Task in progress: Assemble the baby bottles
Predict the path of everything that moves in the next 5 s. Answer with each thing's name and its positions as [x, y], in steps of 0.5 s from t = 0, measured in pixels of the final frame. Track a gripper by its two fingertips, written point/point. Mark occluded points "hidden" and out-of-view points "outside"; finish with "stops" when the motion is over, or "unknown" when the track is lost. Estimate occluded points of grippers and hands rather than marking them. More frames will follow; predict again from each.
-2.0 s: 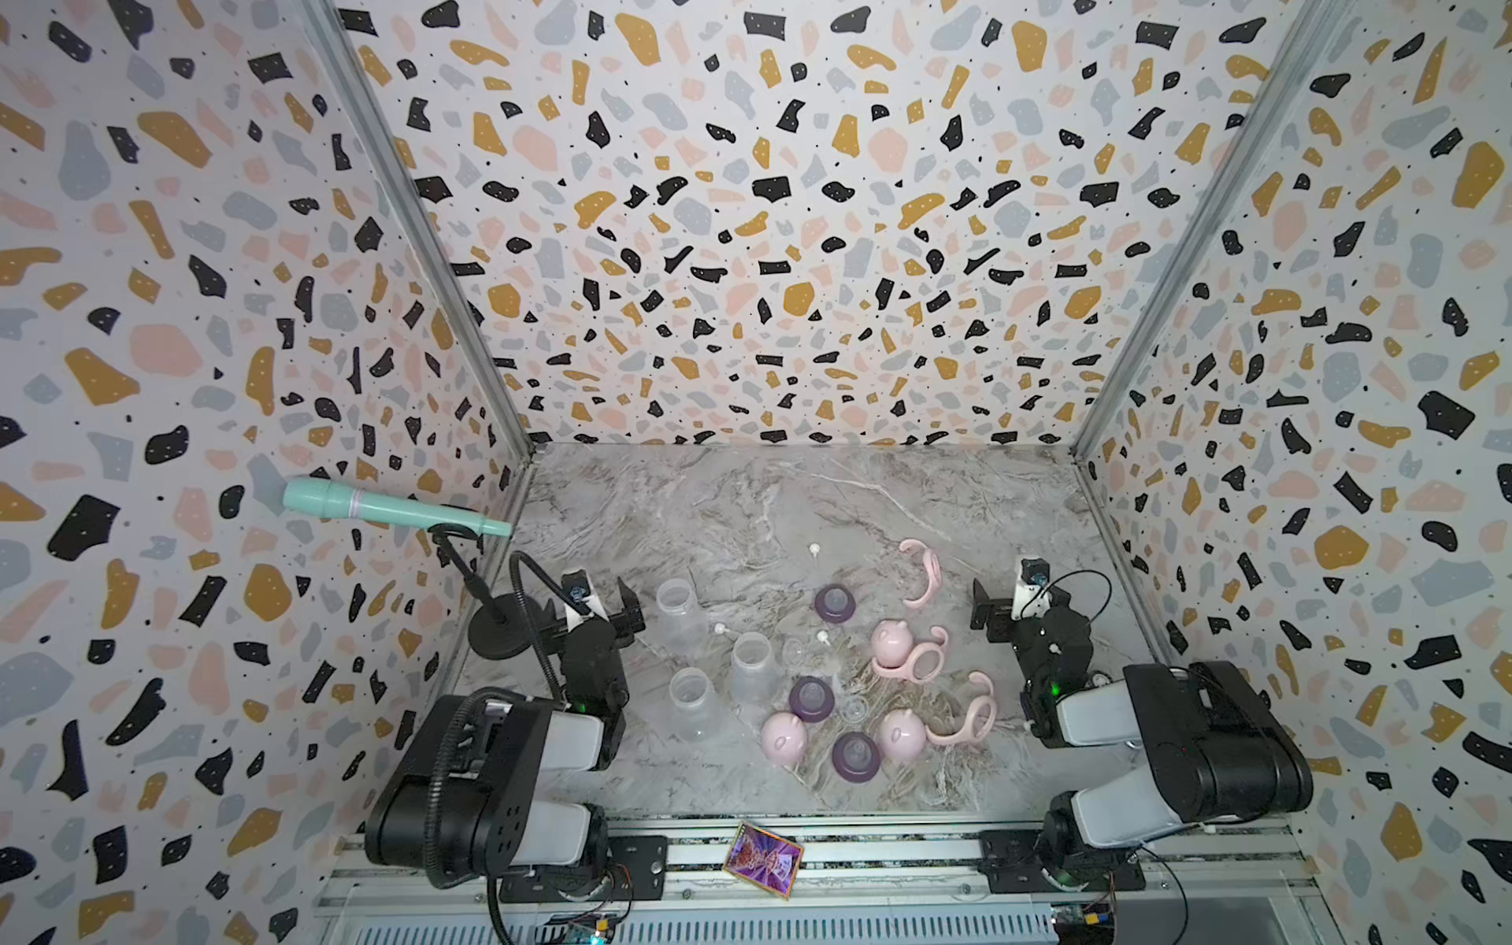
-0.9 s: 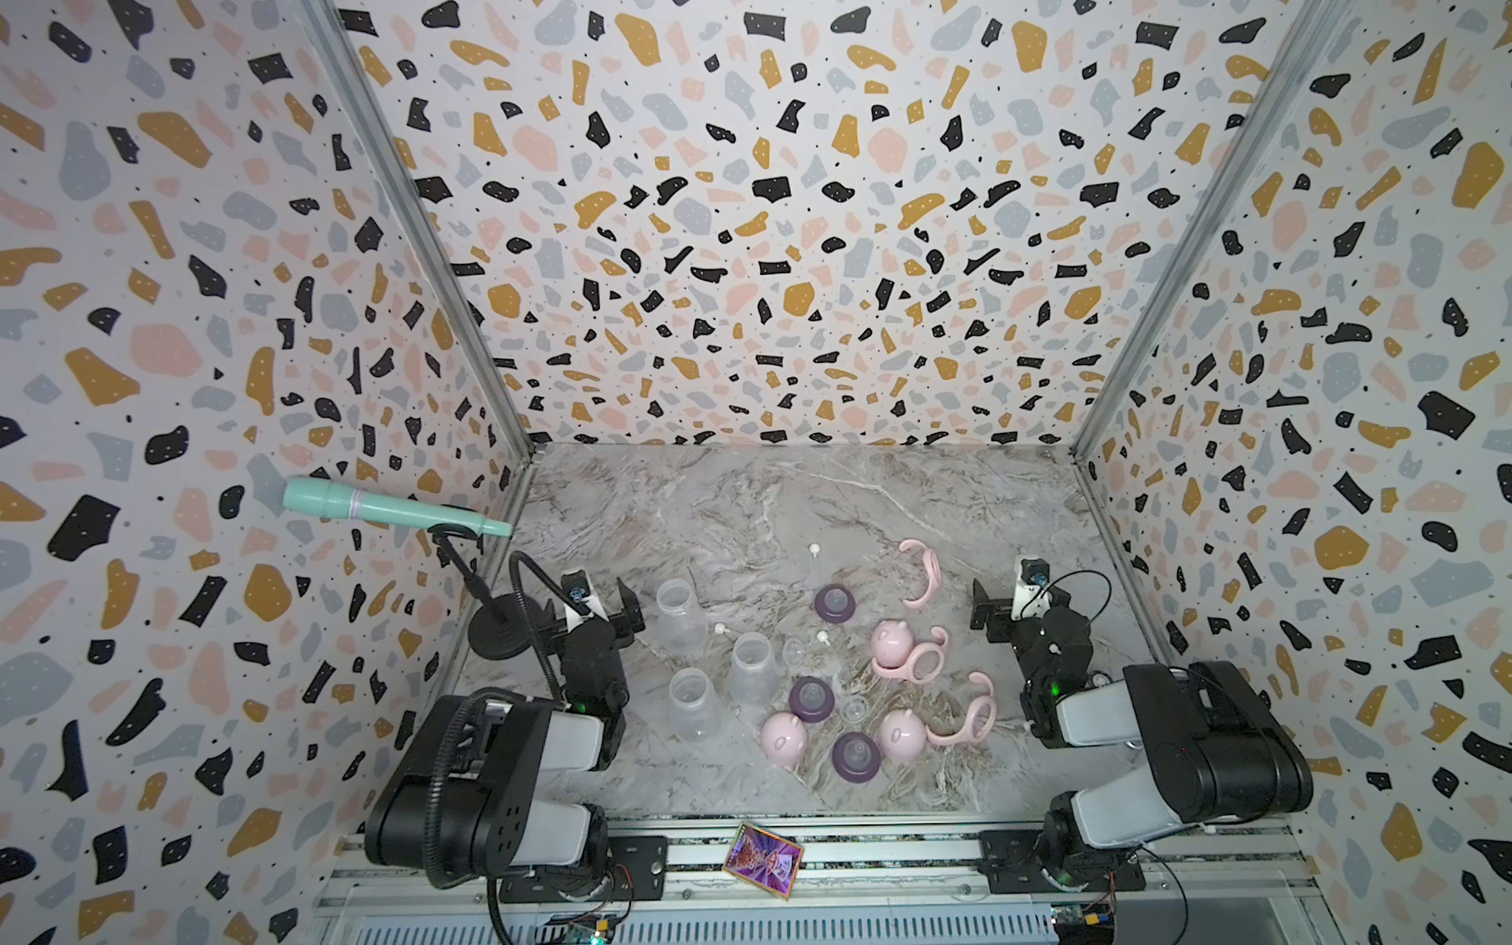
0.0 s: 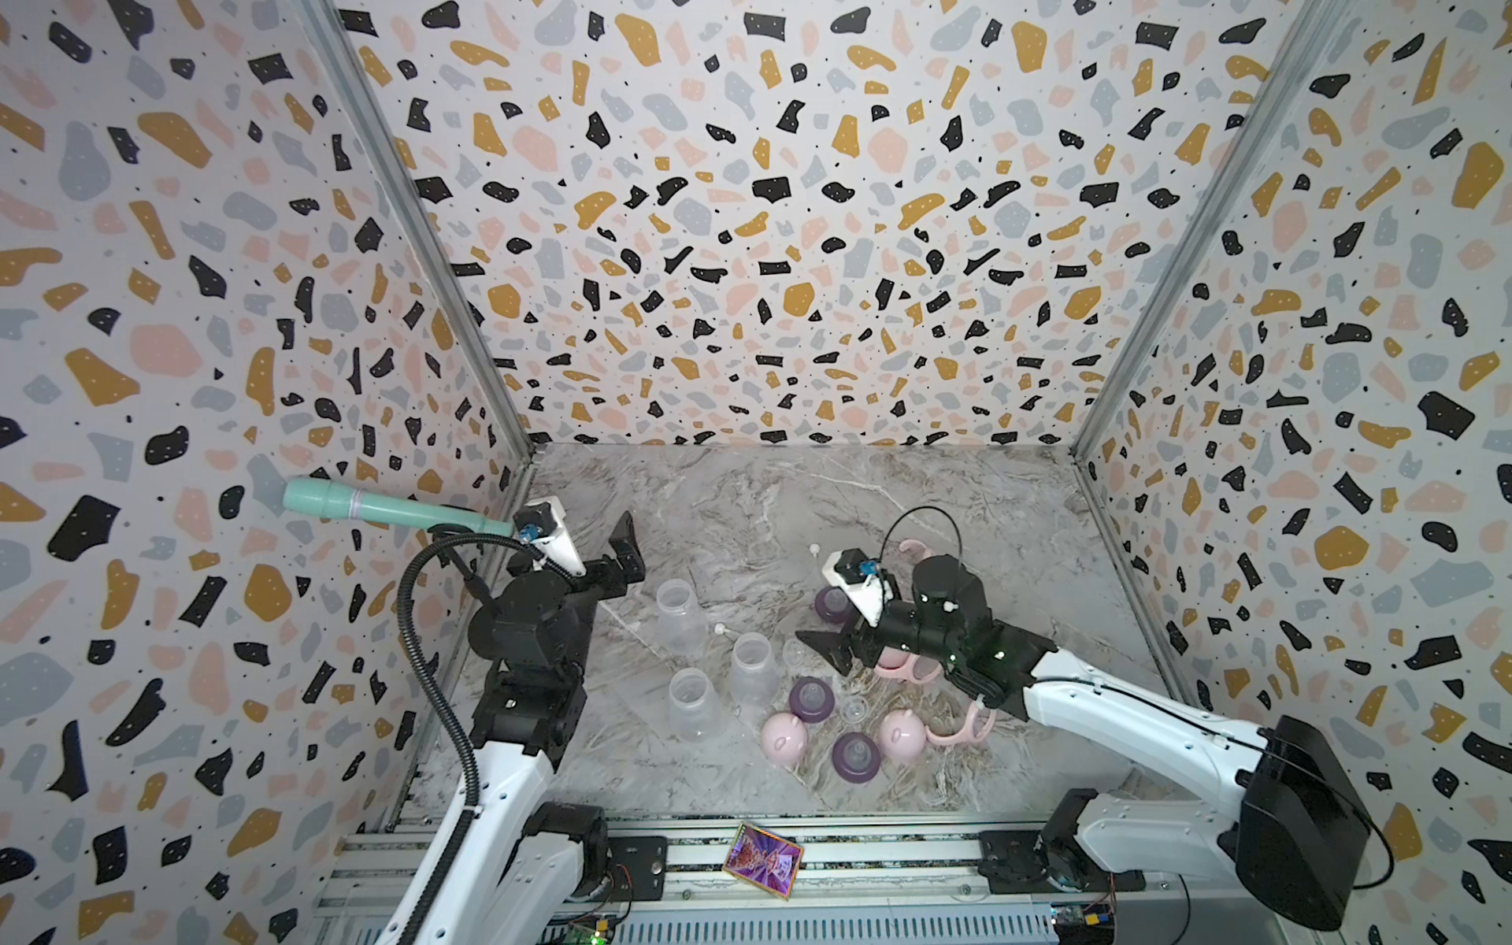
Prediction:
clear baby bottle: [754, 669] [754, 669] [754, 669] [748, 669] [757, 654] [800, 597] [819, 585] [824, 600] [829, 593] [824, 592] [811, 597]
robot's left gripper: [557, 528]/[625, 517] [568, 544]/[636, 537] [568, 559]/[637, 552] [566, 554]/[633, 551] [575, 554]/[639, 555] [645, 530]/[704, 560] [747, 557]/[787, 607] [759, 563]/[798, 622] [789, 579]/[814, 650] [804, 578]/[821, 648] [823, 584]/[830, 646]
robot's right gripper: [800, 629]/[833, 576] [762, 671]/[784, 614] [738, 691]/[754, 634] [733, 684]/[748, 640] [738, 670]/[752, 637] [810, 570]/[831, 545] [810, 578]/[820, 545] [810, 584]/[821, 547] [833, 569]/[838, 530] [817, 593]/[813, 546] [812, 602]/[804, 551]

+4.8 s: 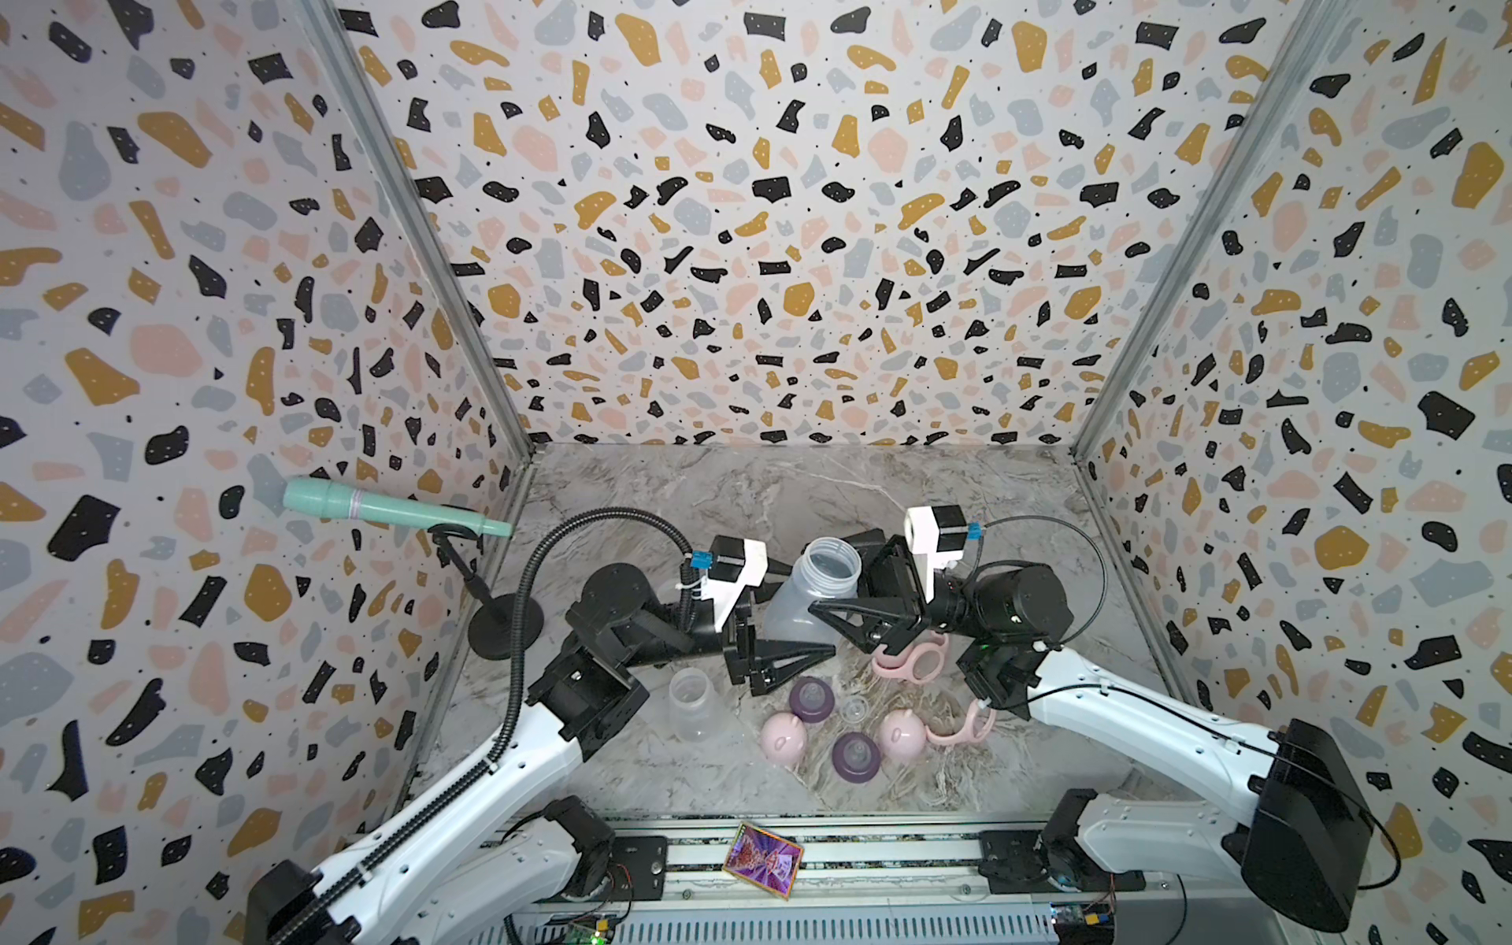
clear baby bottle: [810, 598] [812, 594] [813, 595] [810, 598] [813, 600] [816, 601] [821, 598] [817, 600] [811, 595] [796, 578] [770, 565]
robot's left gripper: [817, 581]/[827, 647] [826, 584]/[832, 642] [827, 573]/[835, 642] [828, 583]/[838, 639] [822, 589]/[837, 644] [814, 585]/[835, 636] [798, 579]/[826, 641] [807, 589]/[830, 653] [815, 592]/[832, 647] [807, 585]/[828, 631] [752, 569]/[791, 599]
robot's right gripper: [812, 602]/[804, 552] [814, 598]/[807, 548] [818, 599]/[809, 547] [808, 600]/[799, 551] [813, 607]/[815, 562] [803, 602]/[810, 564] [820, 592]/[825, 556] [818, 592]/[819, 554] [813, 598]/[814, 560] [818, 605]/[830, 555] [923, 584]/[953, 590]

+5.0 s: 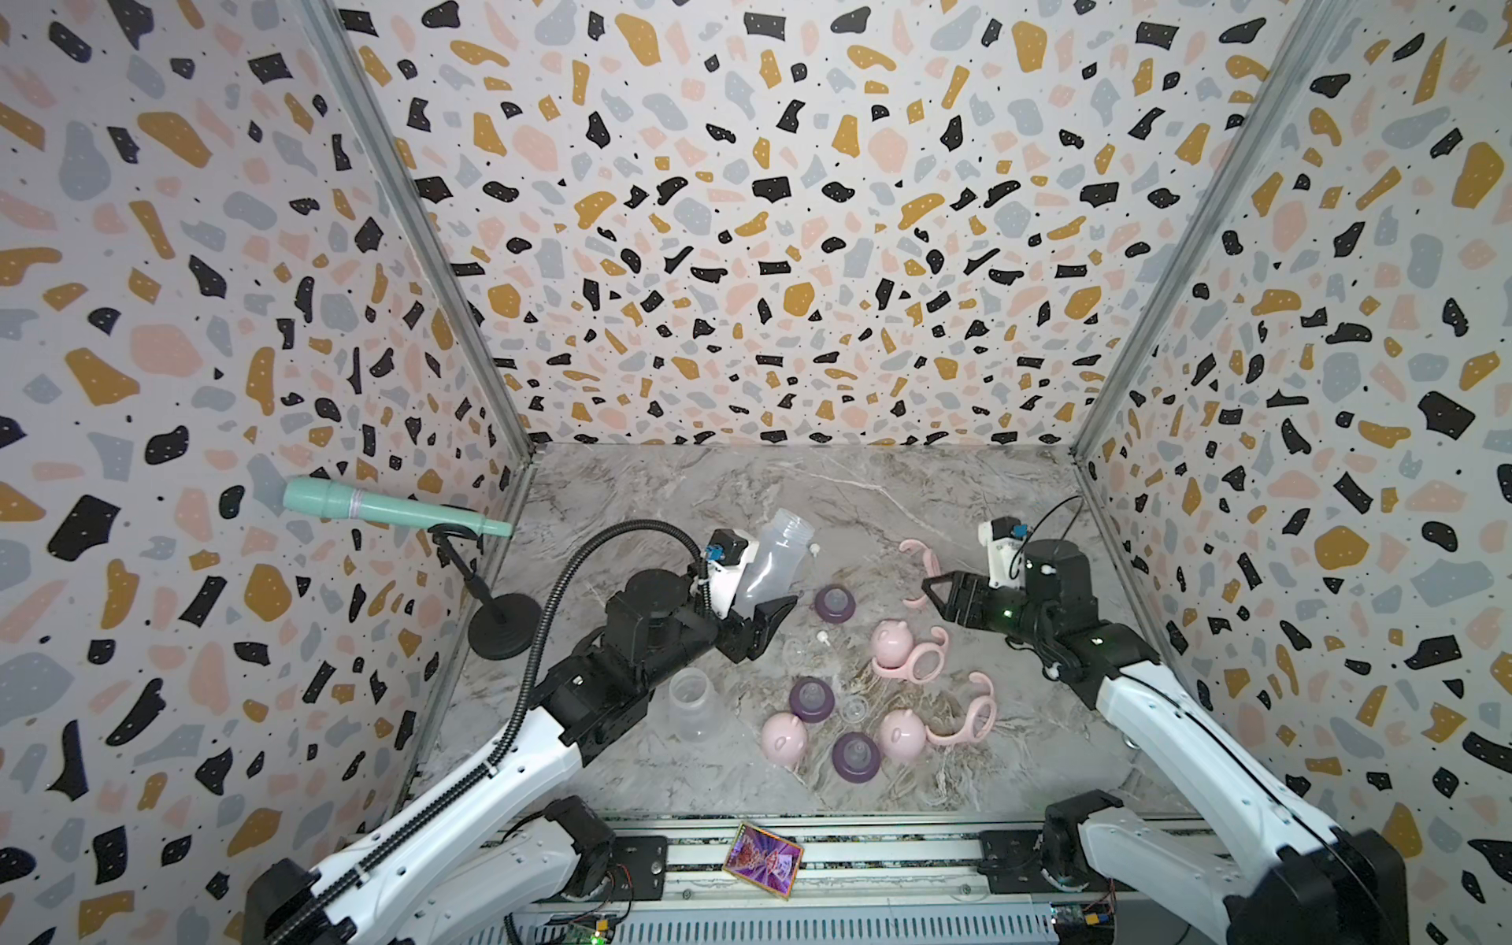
clear baby bottle: [770, 565] [758, 572] [754, 579] [751, 583] [753, 589] [776, 596] [798, 602] [799, 602] [803, 595] stops
pink handle ring: [921, 572] [921, 572] [921, 572] [914, 567] [911, 551] [888, 532] [836, 556] [827, 568] [832, 554] [834, 550] [831, 564]
robot's left gripper: [752, 569]/[791, 599] [739, 573]/[780, 603] [735, 579]/[776, 609] [732, 583]/[772, 615] [732, 585]/[772, 618] [773, 606]/[801, 647] [794, 598]/[816, 645] stops
robot's right gripper: [923, 584]/[953, 590] [921, 598]/[944, 607] [916, 588]/[936, 597] [919, 584]/[930, 589] [920, 588]/[925, 590] [881, 509]/[886, 508] [832, 534]/[837, 529] [824, 546]/[830, 540] [835, 543]/[840, 537] [834, 532]/[840, 527] [843, 545]/[848, 539]

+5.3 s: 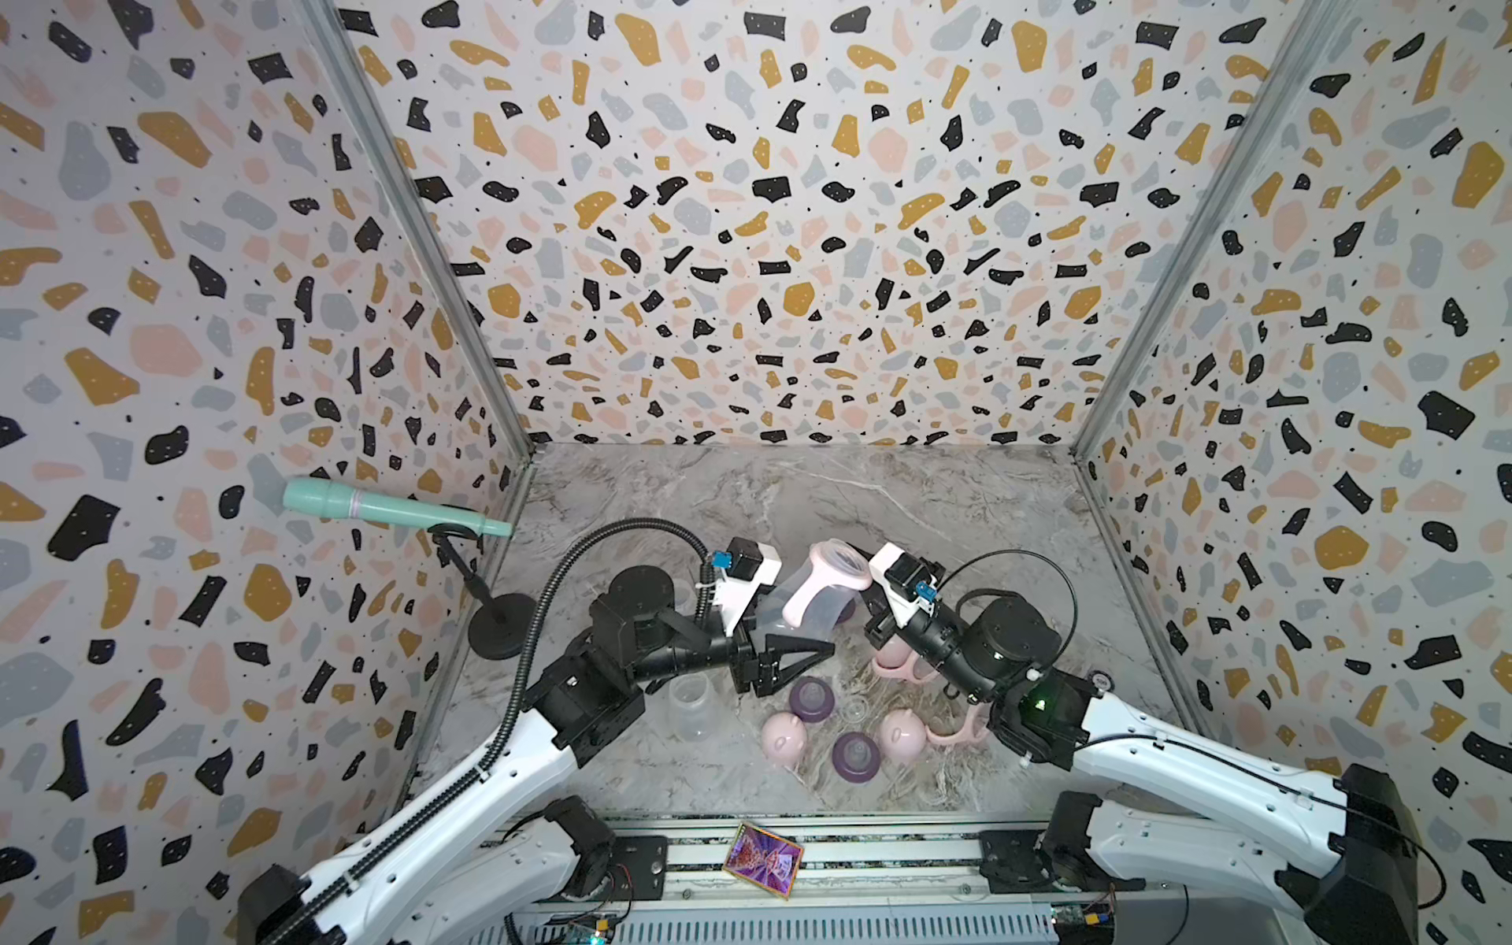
clear baby bottle: [808, 595] [790, 577] [742, 550] [701, 569] [689, 581] [687, 587] [684, 591] [692, 591] [714, 594] [748, 610] [753, 611]
pink handle ring: [827, 576] [798, 560] [745, 531] [702, 550] [689, 562] [687, 568] [684, 573] [695, 573] [723, 576] [766, 590] [771, 593]
clear silicone nipple: hidden hidden [796, 654] [796, 654] [796, 654] [796, 654] [793, 653] [782, 600] [772, 534] [771, 514] [770, 535]
robot's left gripper: [807, 602]/[826, 643] [796, 580]/[820, 620] [735, 548]/[776, 578] [690, 568]/[735, 596] [678, 579]/[725, 606] [676, 584]/[723, 611] [674, 586]/[720, 613] [676, 590]/[722, 616] [708, 587]/[750, 619] [738, 599]/[774, 636] [746, 598]/[781, 640]
robot's right gripper: [837, 554]/[843, 549] [818, 564]/[831, 550] [824, 601]/[854, 563] [810, 630]/[828, 607] [796, 651]/[810, 632] [784, 659]/[799, 635] [780, 657]/[787, 646] [776, 631]/[780, 624] [778, 539]/[784, 530] [768, 519]/[773, 507] [766, 544]/[770, 533]

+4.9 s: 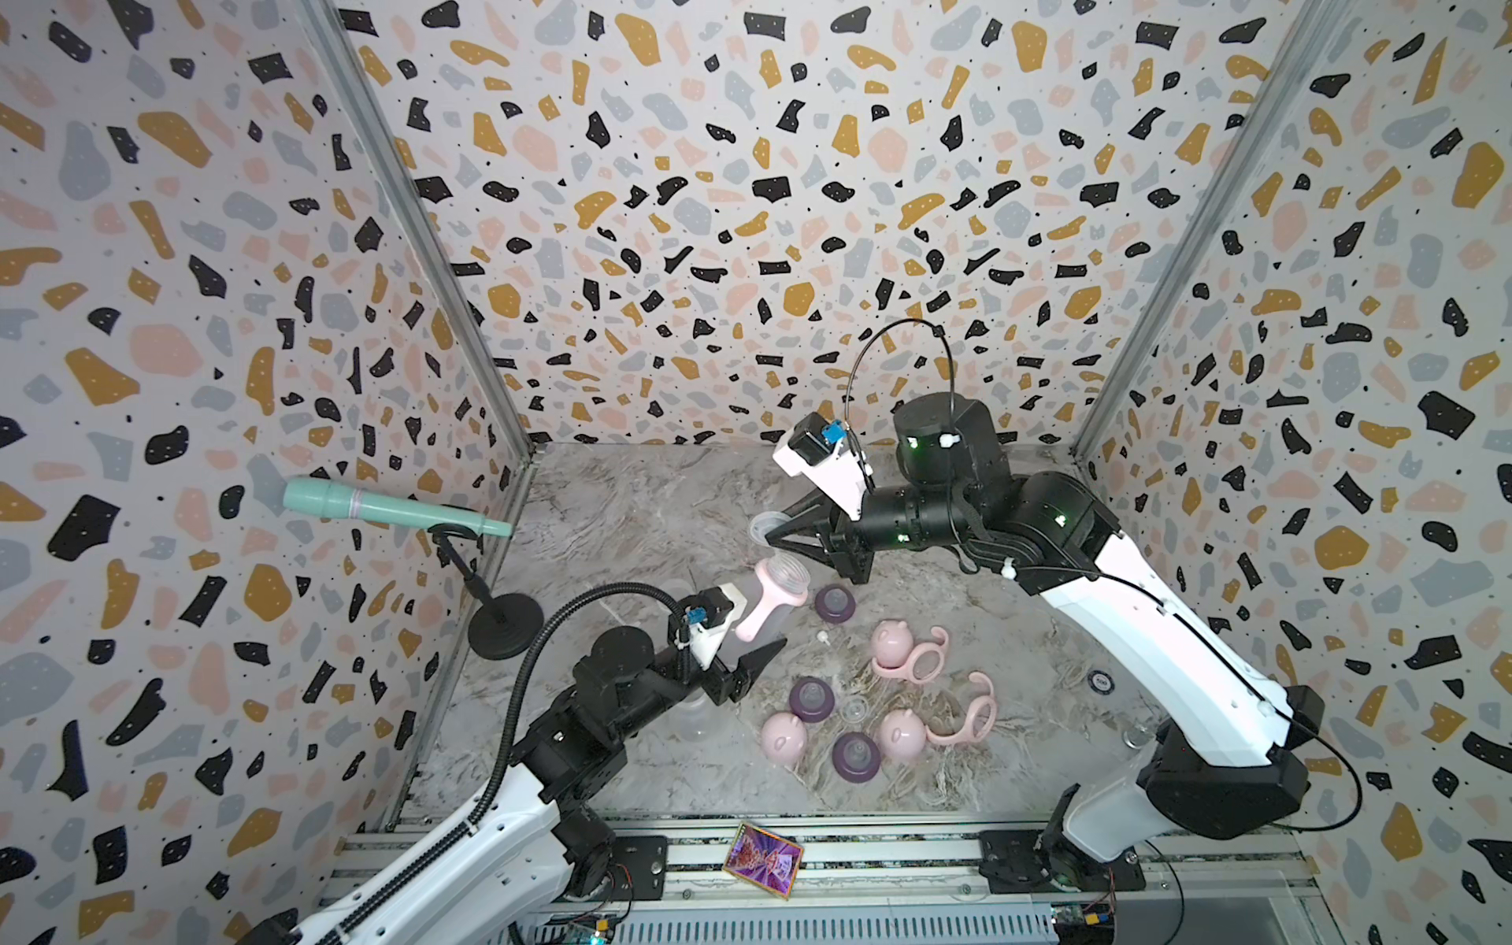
clear silicone nipple: [768, 529] [775, 553] [782, 576] [801, 591] [801, 593] [796, 591] [796, 591] [798, 591] [792, 594] stops
robot's right gripper: [767, 538]/[771, 527] [789, 555]/[792, 545] [785, 589]/[786, 579] [788, 572]/[790, 561] [786, 562]/[789, 547] [806, 585]/[816, 561] [801, 598]/[809, 577] [825, 573]/[834, 552] [807, 600]/[815, 580] [806, 593]/[811, 580] [781, 592]/[784, 582]

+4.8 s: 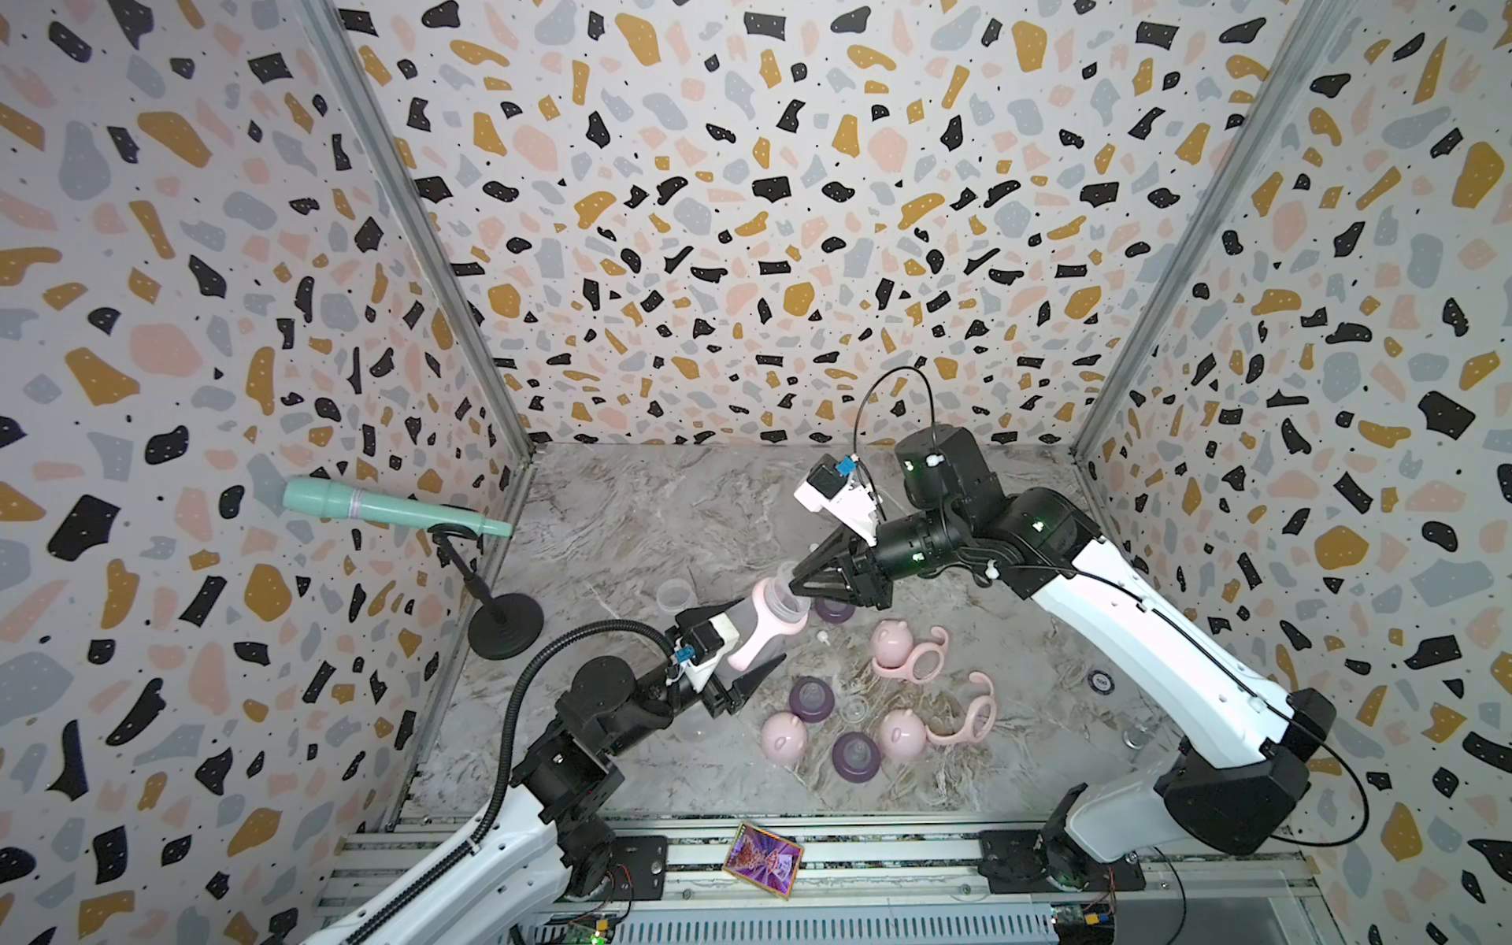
clear baby bottle: [758, 628] [756, 626] [761, 628] [759, 627] [758, 625] [752, 623] [736, 621] [731, 618] stops
pink handle ring: [770, 619] [765, 617] [772, 619] [771, 618] [769, 616] [763, 613] [743, 609] [738, 605] stops
clear silicone nipple: [789, 588] [782, 591] [787, 595] [787, 597] [785, 597] [777, 593] [755, 585] [749, 582] stops
robot's left gripper: [747, 606]/[779, 654] [744, 607]/[776, 653] [748, 609]/[779, 657] [748, 604]/[780, 653] [748, 605]/[780, 654] [742, 601]/[776, 649] [719, 599]/[758, 641] [713, 596]/[754, 637] stops
robot's right gripper: [790, 589]/[794, 578] [785, 597]/[787, 588] [791, 604]/[794, 593] [804, 575]/[809, 560] [789, 591]/[795, 576] [822, 561]/[841, 533] [841, 669]/[874, 638] [816, 697]/[845, 666] [806, 712]/[831, 682] stops

